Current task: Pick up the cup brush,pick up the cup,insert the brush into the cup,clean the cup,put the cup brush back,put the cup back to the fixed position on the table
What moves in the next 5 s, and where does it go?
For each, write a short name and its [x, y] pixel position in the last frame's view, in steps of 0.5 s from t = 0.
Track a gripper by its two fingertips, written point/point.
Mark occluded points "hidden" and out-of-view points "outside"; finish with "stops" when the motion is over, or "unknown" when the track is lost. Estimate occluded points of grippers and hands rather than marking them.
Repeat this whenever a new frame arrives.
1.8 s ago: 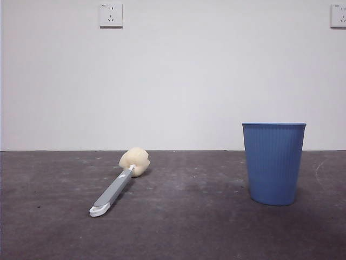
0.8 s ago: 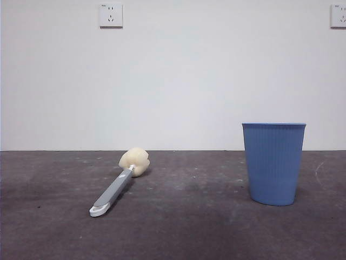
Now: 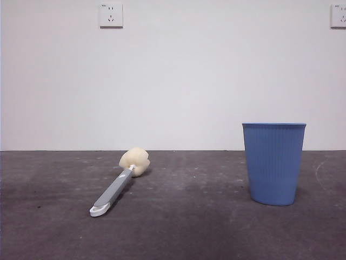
sponge cup brush with grey handle: [122, 180] [122, 180] [122, 180] [122, 180] [122, 180] [122, 180] [123, 180] [126, 180] [124, 155] [124, 113] [117, 96]
left gripper: outside outside outside [64, 140]/[118, 125] [85, 168]/[139, 164] [74, 193]/[132, 195] [75, 200]/[124, 206] [87, 201]/[101, 206] [82, 172]/[97, 177] [84, 128]/[98, 132] [73, 109]/[87, 114]

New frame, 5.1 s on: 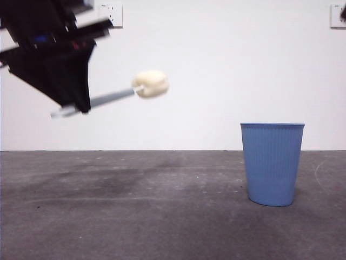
sponge cup brush with grey handle: [116, 95] [97, 46] [92, 25] [94, 24] [94, 25] [94, 25] [92, 30] [97, 35] [105, 41] [130, 63] [155, 75]
blue ribbed plastic cup: [271, 163] [271, 163] [271, 163] [271, 163] [271, 163] [270, 163] [268, 161] [273, 91] [325, 85] [324, 75] [295, 77]
left gripper: [71, 108]/[85, 112] [48, 64]/[61, 63] [42, 46]/[54, 43] [43, 45]/[55, 42] [42, 45]/[55, 43] [42, 45]/[55, 43] [37, 49]/[49, 46] [28, 54]/[38, 52] [13, 58]/[21, 59] [20, 77]/[26, 79] [51, 83]/[56, 85]
right gripper: outside [301, 107]/[345, 127] [290, 120]/[337, 141] [270, 159]/[317, 170] [256, 172]/[301, 175] [245, 173]/[288, 173] [250, 177]/[282, 175] [258, 111]/[293, 115] [332, 109]/[337, 92] [345, 104]/[345, 71] [324, 103]/[307, 65]

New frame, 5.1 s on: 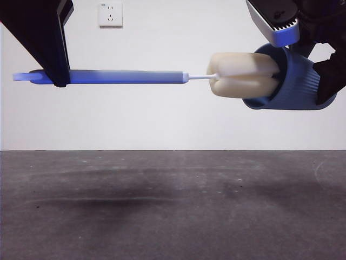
sponge cup brush with grey handle: [160, 77] [171, 95] [179, 109] [129, 109] [103, 100] [139, 98] [164, 105] [161, 112] [114, 97] [77, 74] [74, 86]
blue ribbed plastic cup: [288, 77] [253, 100] [236, 107] [238, 109] [237, 109] [234, 109] [234, 110] [230, 110] [226, 108] [234, 68] [245, 12]
left gripper: [58, 83]/[63, 86] [73, 94]/[78, 96] [85, 109]/[89, 111] [22, 105]/[26, 108] [3, 86]/[3, 89] [36, 90]/[40, 93] [65, 100]/[69, 102] [63, 111]/[67, 113] [25, 85]/[27, 88] [0, 58]/[4, 61] [5, 85]/[15, 87]
right gripper: [318, 103]/[297, 64] [287, 124]/[265, 85] [271, 131]/[250, 94] [272, 134]/[251, 96] [270, 134]/[249, 96] [269, 135]/[248, 96] [269, 136]/[248, 98] [264, 138]/[244, 100] [255, 136]/[241, 99] [249, 94]/[247, 61] [247, 33]/[257, 10]

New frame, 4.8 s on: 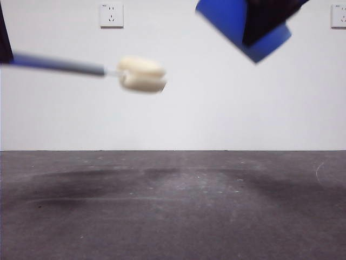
sponge cup brush with grey handle: [79, 68] [67, 108] [58, 146] [63, 174] [61, 182] stops
blue ribbed plastic cup: [242, 16] [249, 7] [253, 0] [248, 0] [247, 0] [230, 2] [209, 99] [208, 143] [214, 156] [218, 160] [218, 160]
left gripper: [0, 60]/[9, 62] [10, 116]/[22, 118] [20, 167]/[34, 170] [23, 196]/[40, 199] [16, 197]/[49, 194] [21, 156]/[81, 132] [13, 125]/[70, 92] [14, 116]/[69, 81] [15, 116]/[70, 80] [13, 117]/[69, 82] [16, 120]/[70, 81]
right gripper: [245, 44]/[251, 14] [249, 19]/[265, 6] [249, 0]/[274, 0] [242, 0]/[269, 0] [238, 0]/[266, 0] [210, 8]/[248, 13] [194, 121]/[227, 116] [195, 166]/[227, 158] [199, 176]/[230, 169] [203, 189]/[240, 181] [234, 158]/[281, 156]

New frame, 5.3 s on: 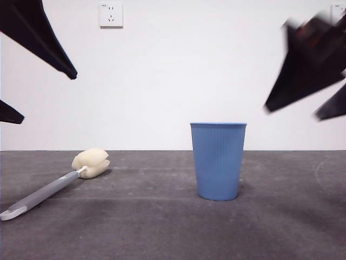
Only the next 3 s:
left gripper: [22, 120]/[74, 77] [48, 57]/[66, 4] [37, 49]/[57, 14] [51, 29]/[65, 0] [61, 17]/[73, 0] outside outside

